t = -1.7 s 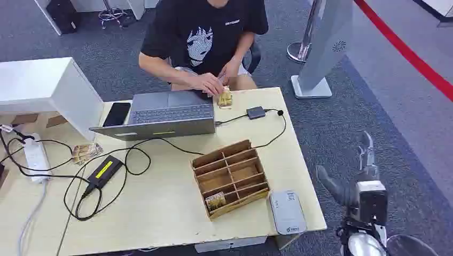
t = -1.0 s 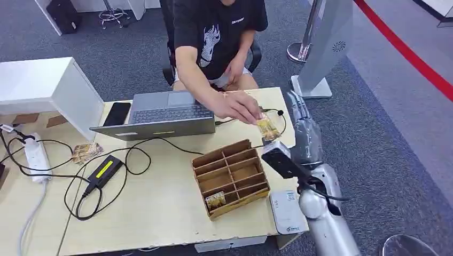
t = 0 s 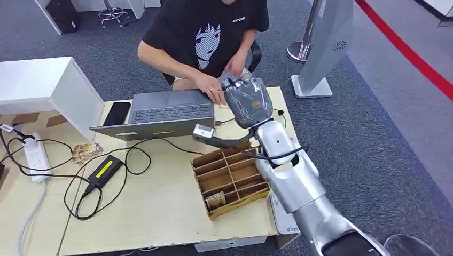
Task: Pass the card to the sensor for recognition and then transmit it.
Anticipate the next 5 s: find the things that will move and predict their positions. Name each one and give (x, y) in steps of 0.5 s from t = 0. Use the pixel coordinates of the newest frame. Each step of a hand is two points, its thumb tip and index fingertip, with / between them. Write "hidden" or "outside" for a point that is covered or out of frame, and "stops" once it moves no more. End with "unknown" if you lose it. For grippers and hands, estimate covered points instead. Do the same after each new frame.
yellow printed card: (222, 92) (248, 123) (275, 154) (284, 170) (289, 182) (294, 194) (299, 192) (301, 168) (250, 125) (200, 82) (224, 100)
yellow printed card: (215, 201) (215, 201) (215, 201) (226, 197) (240, 192) (253, 187) hidden (253, 190) stops
robot hand: (228, 98)/(223, 85) (252, 127)/(248, 117) (276, 157)/(273, 149) (286, 173)/(283, 165) (291, 185)/(290, 177) (297, 197)/(296, 189) (298, 195)/(295, 188) (299, 173)/(295, 164) (252, 131)/(245, 122) (205, 90)/(195, 79) (207, 106)/(197, 63)
human hand on the left: (223, 94)/(224, 103) (240, 135)/(243, 141) (257, 175)/(262, 180) (256, 175)/(259, 181) (251, 165)/(252, 172) (246, 154)/(244, 163) (265, 188)/(255, 203) (248, 166)/(247, 180) (225, 120)/(222, 131) (202, 74)/(196, 83) (229, 94)/(227, 101)

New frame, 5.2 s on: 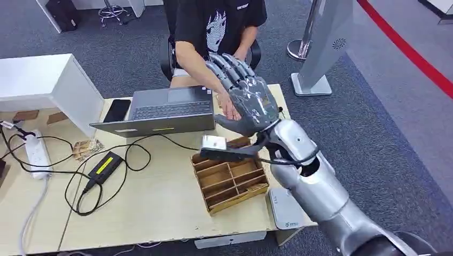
yellow printed card: (253, 189) (243, 189) hidden hidden hidden (241, 190) (241, 190) (241, 190) (241, 190) (241, 190) (230, 172)
wooden compartment organizer: (229, 176) (220, 173) stops
robot hand: (215, 117)/(207, 63) (248, 178)/(238, 136) (244, 189)/(227, 153) (239, 201)/(217, 170) (237, 210)/(210, 182) (244, 205)/(219, 176) (250, 202)/(225, 171) (251, 200)/(230, 174) (244, 193)/(235, 179) (242, 192)/(236, 184) (235, 178)/(231, 170)
human hand on the left: (239, 112)/(237, 120) (241, 137)/(235, 151) (237, 115)/(232, 128) (232, 94)/(229, 104) (222, 74)/(221, 83) (192, 65)/(191, 72) (179, 57)/(179, 64) (182, 55)/(181, 62) (181, 53)/(180, 61) (181, 57)/(182, 65) (184, 65)/(184, 71)
human hand on the right: (231, 59)/(234, 68) (224, 69)/(227, 79) (223, 69)/(227, 79) (222, 69)/(226, 79) (220, 67)/(225, 78) (217, 61)/(222, 72) (216, 54)/(221, 66) (215, 49)/(220, 60) (212, 49)/(217, 59) (213, 52)/(218, 62) (217, 58)/(222, 69)

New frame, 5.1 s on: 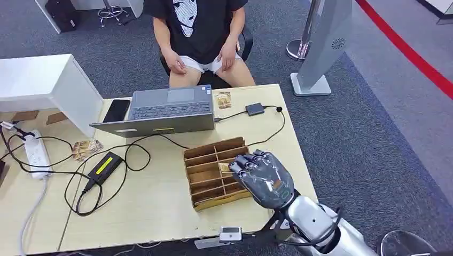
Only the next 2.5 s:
yellow printed card: (227, 168) (202, 118) hidden hidden hidden (226, 99)
robot hand: (234, 175)/(230, 166) (206, 123)/(205, 114) (200, 105)/(196, 96) (195, 88)/(188, 78) (194, 129)/(190, 94) (193, 163)/(191, 107)
human hand on the left: (185, 66)/(185, 73) (191, 52)/(195, 58) (195, 62)/(194, 69) (200, 72)/(194, 79) (210, 69)/(207, 75) (219, 66)/(217, 71)
human hand on the right: (217, 59)/(222, 70) (214, 62)/(219, 72) (218, 67)/(222, 77) (223, 73)/(226, 83) stops

